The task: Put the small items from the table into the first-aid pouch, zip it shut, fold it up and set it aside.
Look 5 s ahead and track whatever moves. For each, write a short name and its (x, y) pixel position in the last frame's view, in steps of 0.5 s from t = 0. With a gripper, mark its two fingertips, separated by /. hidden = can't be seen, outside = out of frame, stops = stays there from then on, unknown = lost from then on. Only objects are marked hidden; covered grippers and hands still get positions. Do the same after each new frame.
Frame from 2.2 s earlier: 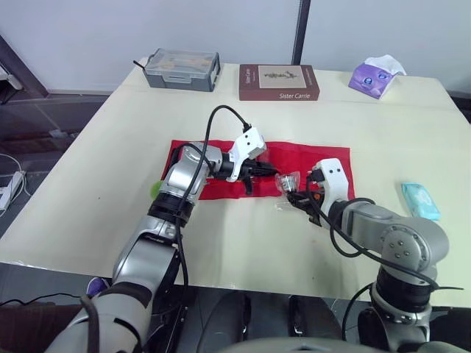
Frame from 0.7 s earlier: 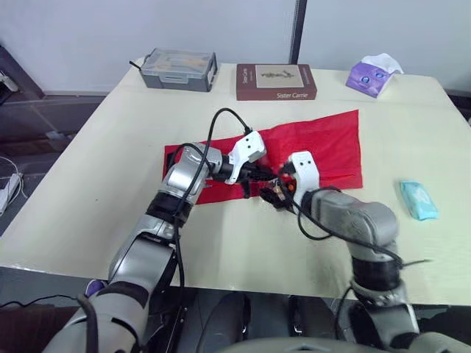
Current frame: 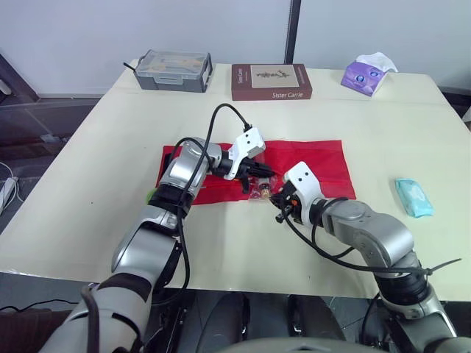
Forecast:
red first-aid pouch: (255, 172) (255, 172) (256, 170) (258, 163) (262, 157) (265, 163) (264, 165) (244, 159) (244, 172) (256, 184) (260, 187)
small item in clear plastic bag: (264, 188) (263, 188) (261, 184) (259, 182) hidden (268, 177) (264, 177) (259, 161) (257, 176) (269, 190) (271, 186)
green ring zipper pull: (163, 198) (163, 198) (164, 197) (166, 190) (169, 181) (170, 181) (170, 181) (176, 210) (186, 236) (182, 245) (181, 245)
left gripper: (274, 174)/(273, 171) (276, 174)/(274, 172) (276, 174)/(274, 172) (274, 172)/(272, 170) (267, 172)/(265, 166) (257, 174)/(254, 161) (253, 174)/(251, 167) (251, 172)/(250, 169) (256, 180)/(255, 176) (260, 194)/(258, 190) (262, 195)/(260, 192)
right gripper: (269, 199)/(273, 196) (261, 201)/(265, 198) (262, 193)/(266, 189) (262, 183)/(267, 179) (264, 178)/(268, 175) (269, 186)/(273, 183) (267, 182)/(271, 179) (262, 167)/(267, 164) (260, 180)/(264, 177) (268, 200)/(280, 190) (268, 198)/(279, 188)

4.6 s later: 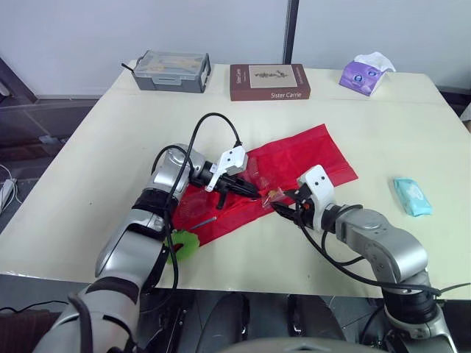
red first-aid pouch: (259, 187) (261, 188) (262, 188) (262, 188) (258, 183) (248, 172) (249, 170) (251, 169) (252, 170) (247, 173) (241, 175)
small item in clear plastic bag: (272, 192) (270, 185) (273, 183) (274, 175) (265, 166) (258, 161) (258, 161) hidden hidden hidden hidden
light blue wipes pack: (414, 197) (414, 197) (414, 197) (414, 197) (414, 198) (416, 200) (418, 201) (421, 203) stops
green ring zipper pull: (180, 246) (182, 245) (183, 244) (189, 248) (187, 241) (161, 205) (156, 197) (159, 196) (159, 195) (151, 192) (144, 185)
left gripper: (261, 196)/(259, 193) (262, 195)/(261, 192) (263, 195)/(261, 192) (264, 194)/(262, 191) (258, 186)/(257, 183) (242, 173)/(240, 169) (239, 164)/(231, 145) (287, 179)/(283, 174) (299, 185)/(297, 183) (290, 191)/(289, 188) (282, 194)/(280, 191)
right gripper: (270, 204)/(283, 192) (267, 197)/(278, 188) (274, 196)/(279, 193) (274, 193)/(279, 185) (294, 199)/(303, 178) (359, 219)/(378, 181) (377, 227)/(394, 183) (375, 227)/(394, 186) (374, 229)/(396, 189) (373, 231)/(396, 192) (371, 233)/(395, 195)

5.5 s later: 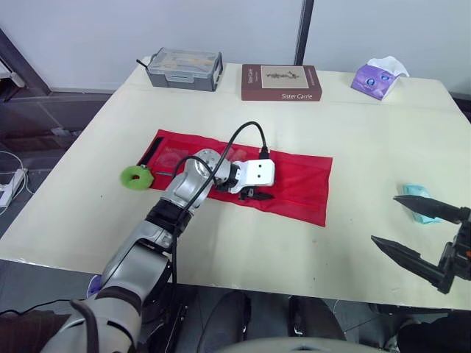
red first-aid pouch: (236, 176) (237, 175) (239, 172) (238, 171) (239, 171) (239, 172) (240, 174) (240, 174) (240, 174) (242, 171) (250, 172)
green ring zipper pull: (137, 177) (138, 180) (140, 183) (139, 184) (140, 184) (140, 184) (140, 183) (140, 183) (140, 183) (142, 183) (150, 190)
left gripper: (274, 196)/(272, 195) (279, 198)/(277, 197) (283, 193)/(281, 192) (282, 191)/(280, 189) (285, 190)/(283, 188) (287, 191)/(285, 190) (288, 195)/(286, 193) (294, 197)/(292, 195) (295, 192)/(293, 188) (300, 183)/(298, 180) (310, 180)/(308, 178)
right gripper: (370, 236)/(393, 198) (370, 236)/(393, 199) (370, 235)/(393, 198) (369, 235)/(392, 197) (369, 235)/(392, 197) (369, 235)/(392, 197) (368, 236)/(391, 198) (368, 236)/(391, 198) (367, 236)/(391, 199) (372, 230)/(399, 197) (419, 203)/(428, 196)

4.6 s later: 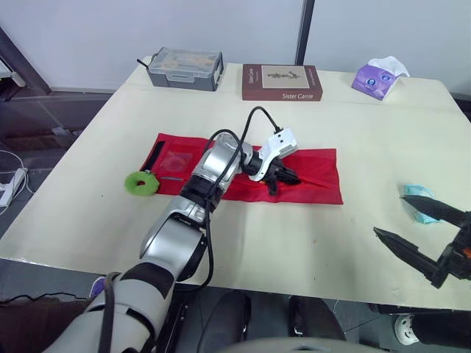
red first-aid pouch: (242, 171) (252, 172) (264, 176) (267, 178) (265, 178) (262, 177) (253, 176) (250, 177) (248, 178) (246, 178) (250, 177)
light blue wipes pack: (422, 204) (424, 204) (423, 204) (422, 203) (405, 203) (361, 205) (322, 204) (313, 193) (308, 185) (307, 185) (312, 172)
green ring zipper pull: (142, 183) (152, 191) (163, 195) (166, 196) (165, 196) (162, 196) (155, 193) (153, 194) (151, 196) (149, 196) (153, 196)
left gripper: (301, 182)/(299, 179) (313, 180)/(311, 177) (326, 185)/(324, 182) (328, 186)/(326, 183) (325, 187)/(323, 184) (323, 187)/(321, 184) (316, 189)/(314, 186) (314, 188)/(312, 185) (311, 187)/(309, 184) (310, 186)/(307, 183) (314, 185)/(312, 181)
right gripper: (373, 228)/(401, 196) (431, 197)/(434, 196) (412, 199)/(417, 197) (409, 209)/(417, 205) (395, 213)/(409, 208) (354, 217)/(370, 209) (317, 218)/(327, 204) (305, 206)/(316, 191) (299, 198)/(310, 184) (308, 203)/(313, 199) (310, 194)/(319, 188)

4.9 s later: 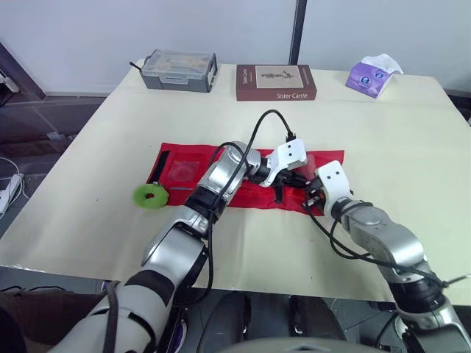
red first-aid pouch: (248, 177) (258, 178) (256, 181) (255, 181) (253, 181) (312, 184) (339, 189) (339, 190) (341, 191) (346, 191) (345, 190)
small item in clear plastic bag: hidden hidden hidden (269, 176) (267, 175) (318, 181) (345, 184) (346, 184) (350, 184) stops
light blue wipes pack: (310, 173) (320, 171) (319, 177) (318, 177) (315, 177) (366, 179) (392, 182) (397, 185) (400, 186) (406, 187) (404, 187)
green ring zipper pull: (151, 196) (162, 197) (160, 198) hidden (158, 196) (213, 208) (242, 212) (245, 213) (248, 212) (253, 211) (256, 207)
left gripper: (311, 184)/(309, 181) (325, 188)/(322, 182) (287, 195)/(285, 173) (233, 205)/(232, 180) (222, 213)/(220, 186) (231, 212)/(227, 186) (233, 201)/(227, 181) (240, 187)/(234, 179) (252, 185)/(249, 182) (266, 184)/(264, 182) (263, 180)/(261, 177)
right gripper: (305, 190)/(309, 185) (330, 210)/(361, 196) (348, 210)/(376, 207) (352, 209)/(372, 210) (342, 205)/(348, 203) (408, 205)/(411, 201) (423, 204)/(427, 201) (380, 195)/(406, 160) (343, 214)/(362, 168) (332, 222)/(349, 178) (300, 218)/(319, 183)

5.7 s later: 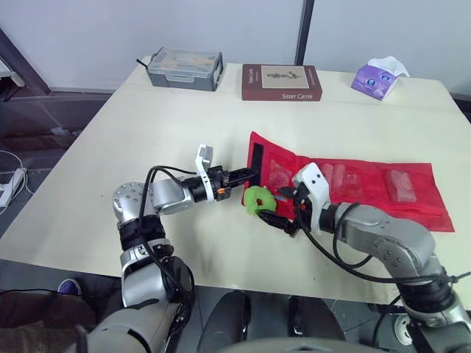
red first-aid pouch: (344, 189) (336, 185) (327, 182) (318, 179) (320, 184) (321, 190) (319, 195) (318, 195) (315, 194) (311, 193) (307, 190)
small item in clear plastic bag: (351, 183) (343, 181) (334, 178) (326, 176) (328, 182) (330, 188) (330, 191) (329, 190) (327, 189) (324, 188) (319, 182)
light blue wipes pack: (402, 186) (395, 183) (388, 179) (381, 178) (383, 186) (385, 192) (384, 194) (383, 194) (380, 191) (376, 186) (369, 176)
green ring zipper pull: (260, 201) (331, 206) (402, 211) (456, 220) (459, 230) (459, 230) (450, 233) (447, 235) (444, 232) (440, 227) (431, 212)
left gripper: (259, 174)/(257, 171) (246, 174)/(244, 171) (233, 174)/(231, 171) (222, 173)/(220, 170) (222, 173)/(220, 170) (223, 182)/(221, 179) (222, 179)/(215, 171) (246, 194)/(241, 169) (262, 205)/(263, 171) (262, 203)/(267, 167) (274, 190)/(275, 154)
right gripper: (255, 212)/(277, 190) (327, 214)/(342, 197) (399, 217)/(407, 203) (454, 223)/(457, 213) outside (458, 232)/(461, 227) (437, 233)/(455, 229) (404, 232)/(417, 231) (395, 221)/(399, 224) (400, 207)/(404, 211) (394, 184)/(397, 191)

